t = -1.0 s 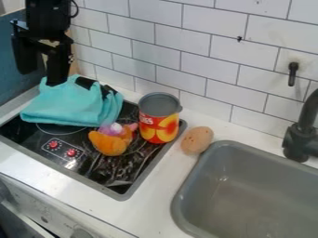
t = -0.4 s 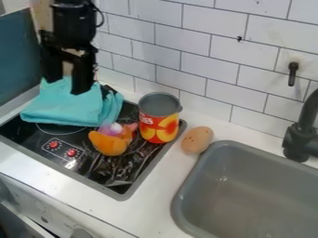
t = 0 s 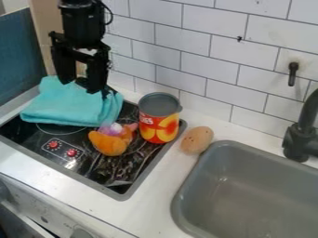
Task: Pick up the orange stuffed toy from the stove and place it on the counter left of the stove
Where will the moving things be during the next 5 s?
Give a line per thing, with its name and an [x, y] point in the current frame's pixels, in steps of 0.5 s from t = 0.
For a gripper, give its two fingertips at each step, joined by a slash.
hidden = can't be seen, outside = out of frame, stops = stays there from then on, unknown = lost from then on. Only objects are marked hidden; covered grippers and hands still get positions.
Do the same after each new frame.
orange stuffed toy: [112, 139] [112, 139] [112, 139] [113, 142] [106, 144] [81, 143] [24, 140] [1, 128] hidden hidden [2, 136]
black robot gripper: [67, 82]/[95, 92] [80, 102]/[108, 111] [90, 118]/[118, 126] [94, 132]/[119, 142] [90, 141]/[111, 152] [64, 138]/[83, 149] [6, 135]/[24, 147] outside outside outside [21, 119]/[35, 129]

